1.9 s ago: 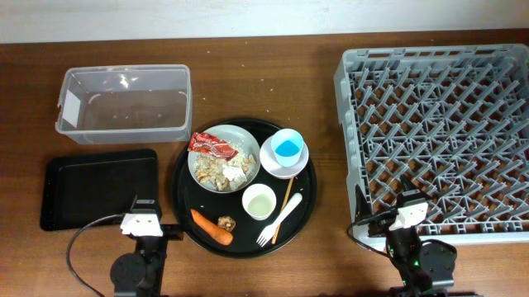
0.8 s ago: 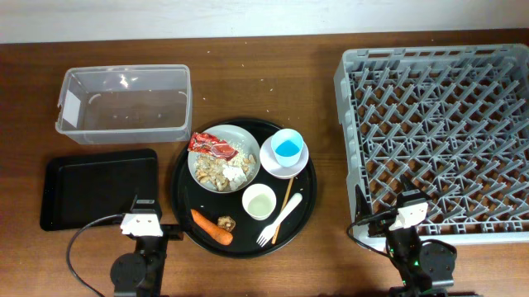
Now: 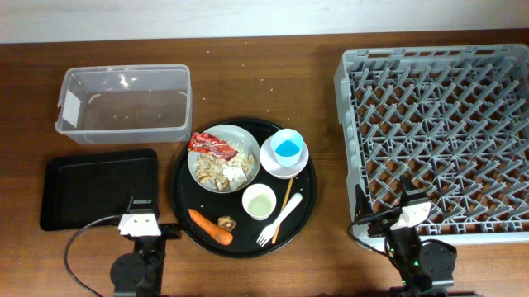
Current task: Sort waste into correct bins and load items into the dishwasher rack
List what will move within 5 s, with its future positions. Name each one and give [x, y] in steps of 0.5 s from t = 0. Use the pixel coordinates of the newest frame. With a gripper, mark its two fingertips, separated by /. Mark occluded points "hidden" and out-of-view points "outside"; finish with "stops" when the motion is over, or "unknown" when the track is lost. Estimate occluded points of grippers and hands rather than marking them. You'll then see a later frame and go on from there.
red wrapper: [212, 146] [212, 146] [212, 146] [217, 145] [232, 140] [236, 140] [232, 143] [174, 109] [157, 107] [155, 116] [155, 116]
crumpled white tissue: [234, 175] [234, 175] [234, 175] [234, 175] [234, 175] [234, 175] [234, 175] [234, 175] [234, 175] [234, 175] [162, 89]
robot's left gripper: [135, 189]/[179, 187] [136, 164]/[183, 164] [196, 161]/[223, 143] [201, 154]/[224, 139] [207, 145]/[231, 132] [217, 141]/[232, 133] [223, 140]/[223, 140] [165, 97]/[165, 97] [163, 130]/[181, 120] [225, 172]/[231, 171] [154, 95]/[158, 93]
robot's right gripper: [358, 185]/[399, 177] [362, 190]/[404, 188] [356, 188]/[397, 190] [356, 188]/[397, 190] [356, 188]/[397, 190] [356, 189]/[397, 190] [356, 190]/[397, 192] stops

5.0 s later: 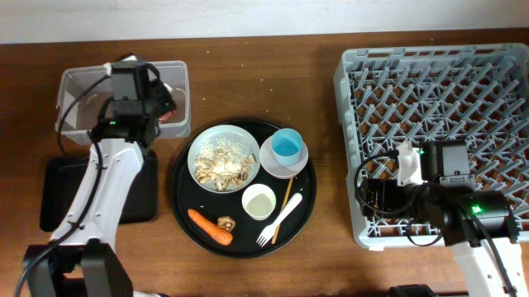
crumpled white tissue: [162, 89] [140, 102] [131, 107] stops
blue cup: [287, 147] [287, 147] [285, 148] [282, 146] [289, 148] [311, 150] [346, 147] [381, 143] [468, 185] [477, 190] [474, 189]
white cup: [259, 201] [259, 201] [259, 201] [259, 201] [259, 201] [259, 201] [259, 201] [259, 201] [259, 201] [259, 201] [264, 183]
robot's left gripper: [154, 95]/[158, 93] [209, 113]/[233, 113] [268, 141]/[284, 145] [244, 128]/[244, 128] [280, 148]/[280, 148] [290, 150]/[290, 150] [292, 153]/[292, 153] [234, 154]/[248, 147] [192, 162]/[208, 153] [214, 180]/[235, 174] [244, 198]/[244, 198]
robot's right gripper: [357, 194]/[398, 196] [357, 194]/[398, 196] [361, 201]/[403, 204] [355, 181]/[396, 181] [312, 178]/[322, 148] [305, 180]/[314, 148] [307, 174]/[312, 152] [341, 167]/[360, 162] [478, 187]/[497, 205] [423, 154]/[457, 176] [375, 163]/[413, 171]

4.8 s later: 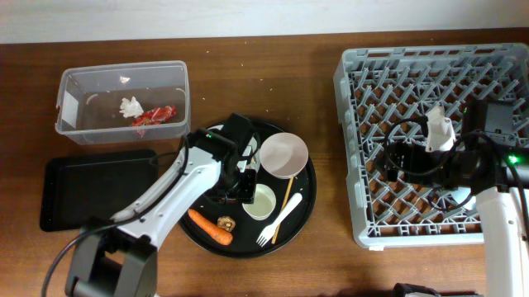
white cup: [259, 201] [273, 145] [291, 140] [309, 143] [411, 152] [451, 161] [445, 165] stops
pink bowl: [283, 155] [283, 155] [283, 155] [283, 155] [283, 155] [283, 155] [283, 155] [285, 157] [341, 129] [426, 86] [432, 97]
robot's left gripper: [232, 199]/[253, 200] [242, 140]/[242, 140] [278, 140]/[278, 140] [284, 146]/[287, 145] [214, 151]/[229, 151] [214, 152]/[228, 151] [219, 153]/[239, 153] [196, 153]/[216, 152] stops
robot's right gripper: [375, 162]/[413, 170] [372, 163]/[409, 167] [309, 169]/[316, 148] [303, 161]/[304, 146] [438, 148]/[461, 156] [432, 160]/[473, 179] [325, 145]/[356, 139] [305, 157]/[318, 155] [316, 150]/[317, 150] [513, 87]/[513, 87] [404, 121]/[433, 119]

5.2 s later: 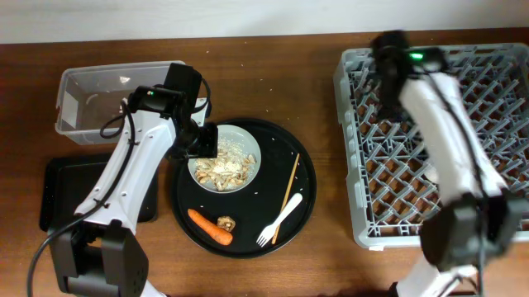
white plastic fork: [279, 220] [279, 220] [279, 220] [274, 193] [376, 150] [365, 167] stops
wooden chopstick: [285, 199] [285, 199] [285, 199] [285, 199] [285, 199] [285, 199] [285, 199] [284, 196] [385, 142] [368, 160] [368, 160]
grey plate: [224, 158] [224, 158] [224, 158] [224, 158] [224, 158] [224, 158] [224, 158] [222, 147] stops
rice and food scraps: [223, 167] [223, 167] [223, 167] [223, 167] [223, 167] [223, 167] [223, 167] [221, 154] stops
carrot: [211, 228] [211, 228] [211, 228] [211, 228] [211, 228] [211, 228] [211, 228] [197, 211] stops
brown food lump: [226, 223] [226, 223] [226, 223] [227, 224] hidden [227, 224] [227, 224] [212, 210] stops
round black tray: [244, 188] [244, 188] [244, 188] [244, 188] [244, 188] [244, 188] [244, 188] [236, 177] stops
robot's left gripper: [196, 154]/[216, 153] [224, 172]/[248, 176] [258, 217]/[279, 230] [272, 210]/[272, 210] [376, 161]/[376, 161] [333, 171]/[357, 176] [135, 171]/[176, 151] [135, 170]/[176, 151] [135, 170]/[176, 151] [212, 137]/[253, 133] [257, 144]/[274, 144]
robot's right gripper: [402, 113]/[446, 121] [365, 147]/[410, 156] [389, 146]/[434, 159] [389, 146]/[434, 160] [455, 151]/[495, 181] [449, 149]/[489, 179] [257, 183]/[298, 187] [284, 208]/[284, 208] [383, 158]/[386, 158] [390, 156]/[426, 161] [390, 159]/[426, 163]

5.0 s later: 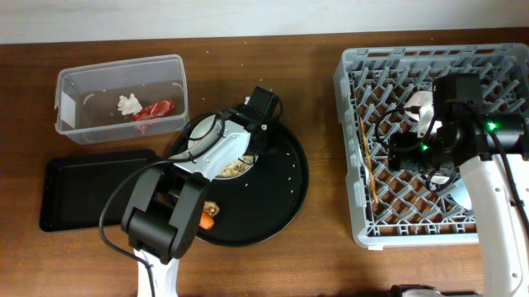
grey plate: [222, 147] [213, 158] [184, 165] [115, 174] [93, 168] [92, 157] [136, 156] [234, 188] [240, 177] [294, 133] [405, 99]
rice and food scraps: [221, 154] [214, 167] [181, 169] [115, 183] [100, 191] [100, 196] stops
carrot: [197, 211] [195, 227] [193, 238] stops
brown food lump: [212, 210] [211, 223] [209, 231] stops
round black tray: [236, 177] [231, 188] [221, 194] stops
rectangular black tray: [99, 190] [96, 190] [87, 193] stops
robot's left gripper: [257, 144]/[274, 144] [252, 158]/[252, 158] [221, 174]/[221, 174] [153, 153]/[153, 153] [99, 141]/[99, 141] [81, 145]/[81, 145] [173, 133]/[173, 133] [248, 184]/[267, 190] [109, 175]/[151, 156] stops
robot's right gripper: [390, 159]/[426, 163] [390, 160]/[426, 164] [390, 160]/[426, 165] [390, 166]/[427, 170] [391, 167]/[427, 172] [390, 167]/[427, 172] [390, 168]/[427, 173] [388, 169]/[430, 174] [254, 186]/[284, 177] [391, 90]/[391, 90] [423, 99]/[424, 99]

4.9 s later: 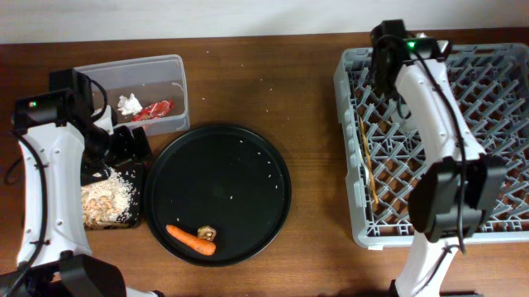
grey plate: [407, 99] [398, 100] [393, 101] stops
carrot: [192, 240] [192, 240] [192, 240] [192, 209] [119, 214] [101, 214] stops
brown food lump: [207, 233] [207, 233] [207, 233] [211, 214] [213, 213] [213, 214] [193, 198] [181, 188] hidden hidden [91, 199]
round black tray: [218, 195] [218, 195] [218, 195] [231, 185] stops
robot's left gripper: [111, 177]/[152, 158] [111, 177]/[153, 158] [181, 246]/[211, 218] [198, 217]/[203, 212] [94, 206]/[99, 199] [170, 183]/[200, 169] [208, 216]/[227, 211] [93, 189]/[97, 183] [117, 177]/[143, 156] [143, 218]/[187, 213] [140, 220]/[184, 216]
robot's right gripper: [441, 96]/[441, 96] [397, 107]/[449, 119] [396, 128]/[446, 137] [396, 128]/[446, 137] [396, 129]/[446, 137] [396, 129]/[446, 138] [396, 129]/[446, 138] [396, 129]/[446, 138] [385, 124]/[432, 133] [374, 199]/[418, 198] [373, 193]/[418, 188]

